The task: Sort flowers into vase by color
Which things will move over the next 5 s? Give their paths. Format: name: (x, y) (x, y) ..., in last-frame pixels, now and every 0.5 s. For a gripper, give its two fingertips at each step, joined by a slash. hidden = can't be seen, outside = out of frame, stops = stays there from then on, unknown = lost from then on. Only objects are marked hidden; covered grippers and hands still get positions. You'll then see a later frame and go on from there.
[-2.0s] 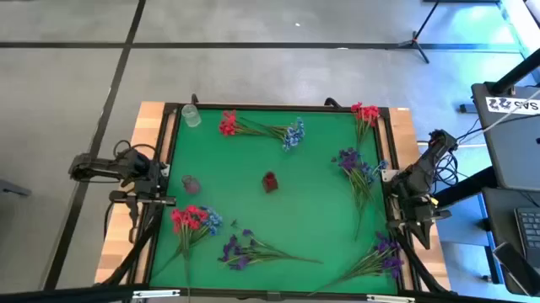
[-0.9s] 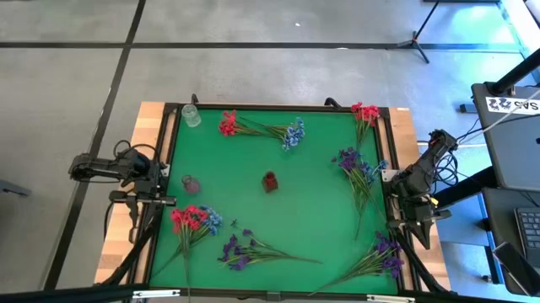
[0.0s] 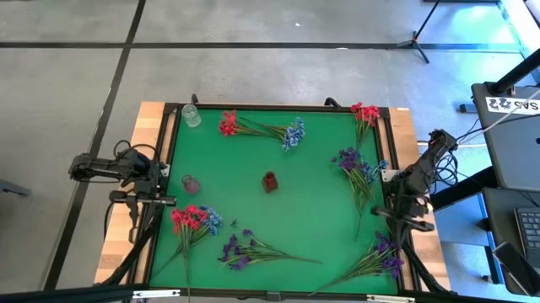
purple flower bunch: (354, 171) (354, 171) (354, 171) (354, 171) (354, 171) (354, 171) (344, 161) (328, 143) (311, 126) (293, 131) (275, 136)
robot's left gripper: (143, 228)/(134, 227) (143, 228)/(134, 227) (143, 228)/(134, 227) (147, 222)/(141, 225) (184, 192)/(178, 198) (197, 162)/(192, 167) (186, 161)/(180, 166) (200, 154)/(196, 158) (215, 156)/(213, 161) (225, 161)/(223, 165) (220, 157)/(217, 162)
robot's right gripper: (397, 247)/(397, 247) (373, 223)/(373, 223) (363, 150)/(363, 150) (341, 155)/(341, 155) (328, 159)/(328, 159) (353, 178)/(363, 176) (353, 185)/(363, 182) (350, 176)/(350, 175) (311, 145)/(311, 144) (286, 133)/(287, 132) (268, 144)/(268, 144)

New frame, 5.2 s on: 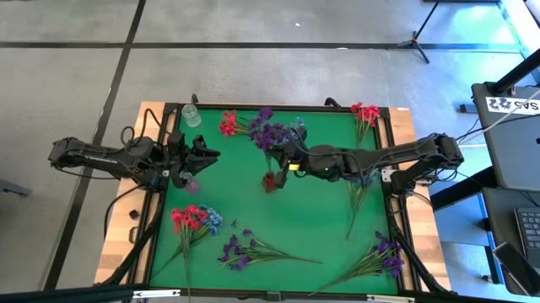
purple flower bunch: (267, 138) (260, 145) (252, 153) stops
purple flower bunch: (254, 252) (254, 252) (254, 252) (254, 252) (254, 252) (254, 253) (251, 255) (258, 228) (273, 191) (289, 143) (289, 119)
robot's left gripper: (220, 155)/(217, 160) (220, 154)/(217, 159) (221, 155)/(218, 160) (225, 170)/(223, 175) (219, 195)/(216, 198) (219, 199)/(218, 203) (219, 199)/(218, 202) (218, 185)/(216, 189) (219, 163)/(218, 168) (219, 156)/(219, 161) (220, 150)/(220, 154)
robot's right gripper: (264, 148)/(265, 147) (263, 159)/(265, 155) (274, 170)/(282, 157) (300, 212)/(303, 194) (278, 258)/(277, 240) (264, 263)/(263, 246) (264, 258)/(263, 252) (268, 236)/(267, 236) (281, 192)/(281, 191) (301, 153)/(301, 153) (293, 124)/(293, 124)

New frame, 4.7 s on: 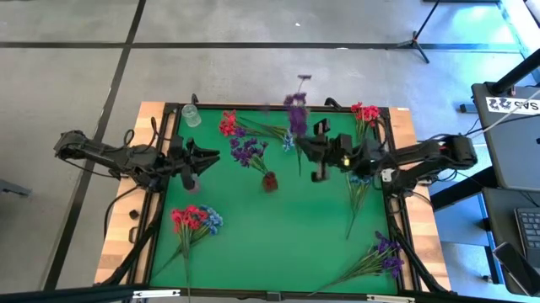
purple flower bunch: (296, 120) (284, 118) (272, 116) (265, 121) (263, 123) (258, 138) (258, 139) (260, 141) (264, 148) (265, 156) (265, 157)
robot's right gripper: (295, 138)/(295, 138) (283, 125)/(283, 124) (271, 128)/(271, 128) (265, 135)/(265, 135) (262, 137)/(262, 137) (259, 149)/(259, 148) (256, 152)/(256, 151) (256, 156)/(261, 147) (257, 165)/(263, 156) (262, 169)/(268, 160) (264, 180)/(271, 166)

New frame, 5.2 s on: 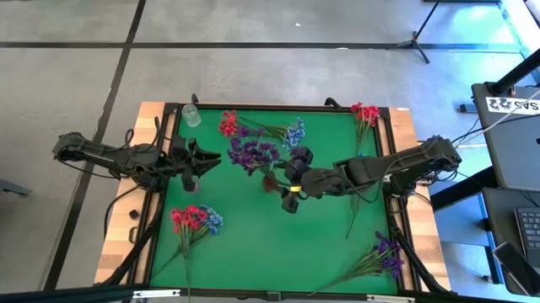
purple flower bunch: (266, 157) (267, 157) (268, 153) (269, 150) (275, 146) (280, 146) stops
purple flower bunch: (371, 262) (371, 262) (371, 262) (371, 262) (371, 262) (371, 262) (371, 262) (371, 262) (357, 260) (327, 247) (308, 230)
blue flower bunch: (360, 183) (360, 183) (360, 183) (360, 183) (360, 183) (360, 183) (360, 183) (360, 183) (360, 183) (356, 180) (349, 174)
robot's left gripper: (221, 157)/(221, 162) (222, 165)/(220, 170) (221, 173)/(219, 178) (221, 171)/(219, 176) (221, 171)/(219, 176) (221, 175)/(219, 179) (221, 175)/(219, 179) (221, 180)/(219, 185) stops
robot's right gripper: (270, 187)/(277, 168) (278, 220)/(281, 203) (266, 204)/(270, 195) (262, 181)/(265, 174) (262, 183)/(265, 177) (279, 217)/(283, 210) (321, 272)/(329, 272) (355, 278)/(365, 278) (352, 268)/(361, 268) (311, 258)/(318, 255) (293, 237)/(296, 230)

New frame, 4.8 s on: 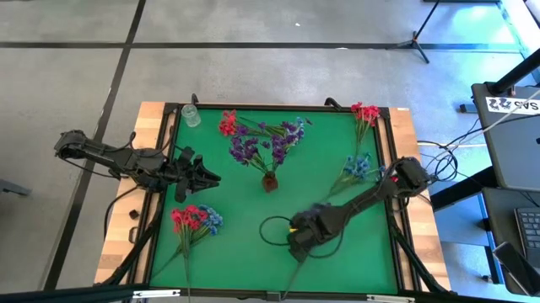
purple flower bunch: (312, 233) (302, 225) (306, 225) (308, 225) (305, 223) (287, 214) (269, 208) (251, 203) (301, 207) (296, 208) (275, 206)
robot's right gripper: (300, 244)/(306, 238) (304, 232)/(313, 229) (296, 234)/(312, 235) (299, 236)/(317, 238) (300, 232)/(311, 233) (284, 229)/(286, 228) (252, 214)/(252, 213) (256, 202)/(256, 201) (278, 200)/(278, 200) (275, 200)/(275, 200) (260, 197)/(260, 197)

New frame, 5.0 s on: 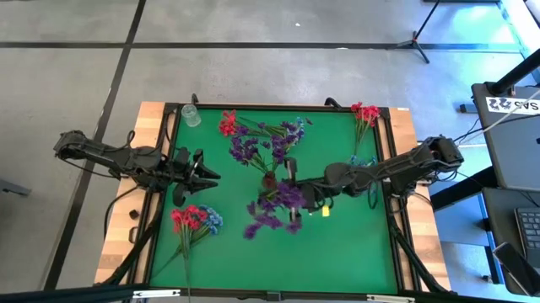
purple flower bunch: (249, 152) (249, 152) (250, 151) (249, 151) (252, 155) (256, 160) (262, 163) (267, 164) (272, 166) stops
purple flower bunch: (275, 206) (262, 195) (259, 185) (259, 176) (260, 173) (262, 171) (266, 172) (271, 173) stops
dark red glass vase: (270, 182) (270, 182) (270, 182) (270, 182) (272, 183) (275, 184) (278, 184) (282, 184) stops
robot's right gripper: (260, 197)/(260, 197) (260, 184)/(260, 183) (261, 178)/(261, 178) (260, 174)/(260, 174) (264, 166)/(264, 165) (265, 169)/(265, 168) (269, 173)/(269, 173) (277, 174)/(277, 174) (281, 177)/(282, 175) (278, 178)/(281, 171) (276, 182)/(281, 169)

